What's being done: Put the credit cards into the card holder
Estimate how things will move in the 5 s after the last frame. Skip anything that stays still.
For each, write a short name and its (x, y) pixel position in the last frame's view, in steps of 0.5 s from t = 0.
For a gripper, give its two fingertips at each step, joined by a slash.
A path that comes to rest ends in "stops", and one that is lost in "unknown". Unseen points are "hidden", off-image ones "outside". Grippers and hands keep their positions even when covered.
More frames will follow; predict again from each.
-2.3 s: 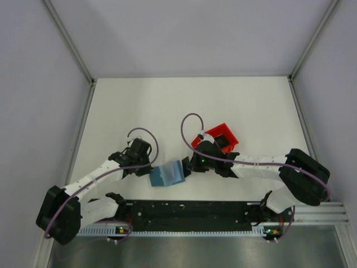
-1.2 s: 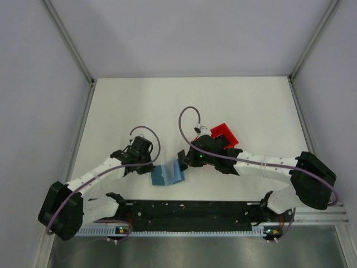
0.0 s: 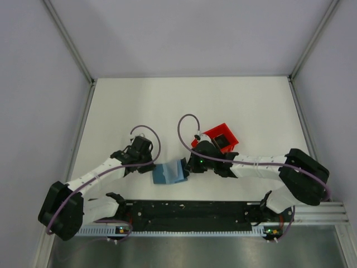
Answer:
black credit card: (185, 167) (175, 167) (175, 165) (171, 163) (168, 164) (169, 166) (179, 169) (184, 167) (187, 166) (182, 169) (179, 171)
robot's right gripper: (185, 168)/(185, 168) (176, 167)/(176, 167) (178, 164)/(178, 164) (173, 163)/(173, 163) (168, 163)/(168, 163) (170, 165)/(170, 165) (178, 167)/(178, 167) (183, 169)/(183, 169) (188, 166)/(188, 166) (180, 169)/(180, 169) (182, 172)/(182, 172)

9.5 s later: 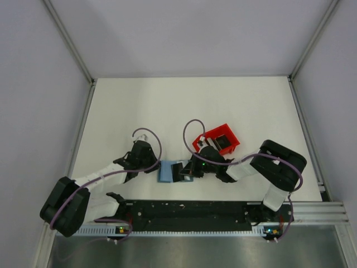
black credit card: (177, 172) (177, 171) (176, 170) (175, 169) (174, 170) (174, 170) (171, 170) (169, 170) (168, 171) stops
robot's right gripper: (180, 173)/(180, 173) (182, 168)/(182, 168) (180, 168)/(180, 168) (177, 170)/(177, 170) (176, 171)/(179, 171) (175, 170)/(181, 170) (171, 174)/(177, 173) (171, 173)/(174, 172) (176, 171)/(180, 170) (186, 151)/(192, 151) (169, 170)/(175, 170)

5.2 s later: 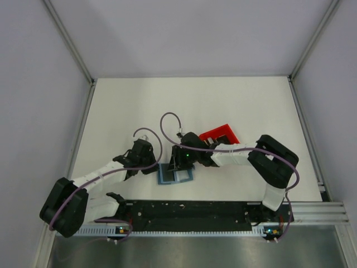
black credit card: (224, 142) (224, 142) (224, 142) (224, 142) hidden hidden (221, 143) (220, 143) (219, 143) (217, 141) (216, 140)
red plastic bin: (217, 143) (217, 143) (217, 143) (217, 143) (217, 144) (216, 144) (214, 145) (211, 147) stops
robot's right gripper: (168, 169)/(174, 169) (165, 166)/(171, 166) (165, 167)/(171, 167) (165, 168)/(170, 168) (191, 137)/(202, 137) (207, 142)/(218, 143) (206, 144)/(214, 144) (207, 144)/(210, 144) (207, 143)/(209, 143) (211, 141)/(213, 141) (214, 144)/(214, 144)

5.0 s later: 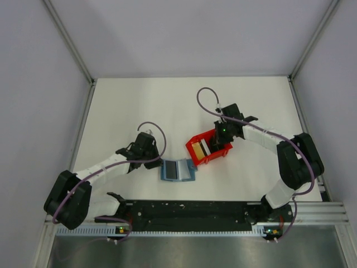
black credit card: (216, 140) (213, 138) (211, 138) hidden hidden (179, 162) (171, 165) (167, 166) (167, 165) hidden hidden
robot's right gripper: (214, 144)/(214, 144) (211, 135)/(211, 135) (207, 134)/(207, 134) (201, 140)/(201, 140) (192, 146)/(192, 146) (184, 158)/(184, 158) (168, 166)/(168, 166) (168, 168)/(168, 168) (168, 166)/(168, 166) (168, 167)/(168, 167) (177, 165)/(177, 165)

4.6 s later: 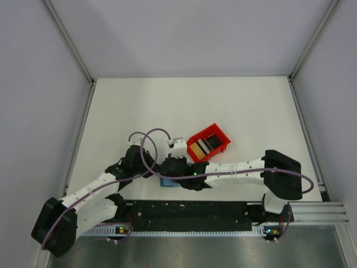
robot's right gripper: (170, 166)/(170, 166) (178, 165)/(178, 165) (185, 171)/(185, 171) (179, 172)/(179, 172) (181, 172)/(181, 172) (180, 173)/(180, 173) (180, 172)/(180, 172) (180, 173)/(180, 173) (183, 171)/(183, 171) stops

